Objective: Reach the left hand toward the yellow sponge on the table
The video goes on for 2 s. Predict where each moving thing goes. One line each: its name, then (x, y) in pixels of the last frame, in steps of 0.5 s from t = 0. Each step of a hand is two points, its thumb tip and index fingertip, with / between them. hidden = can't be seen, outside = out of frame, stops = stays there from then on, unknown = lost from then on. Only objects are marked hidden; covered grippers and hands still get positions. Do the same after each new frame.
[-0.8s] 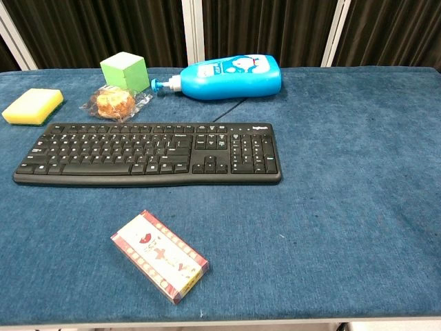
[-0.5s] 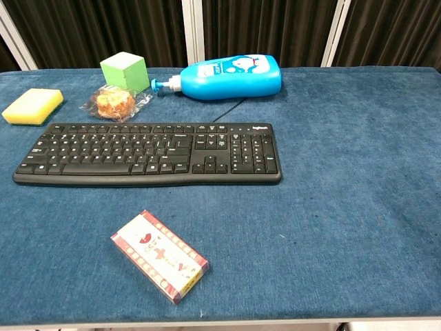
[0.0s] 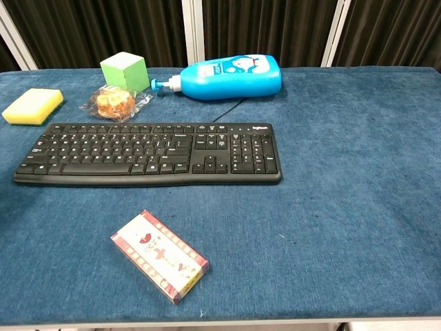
left robot hand: outside (6, 97)/(42, 81) (12, 128)/(44, 122) (13, 139)/(43, 132) (13, 143)/(44, 136)

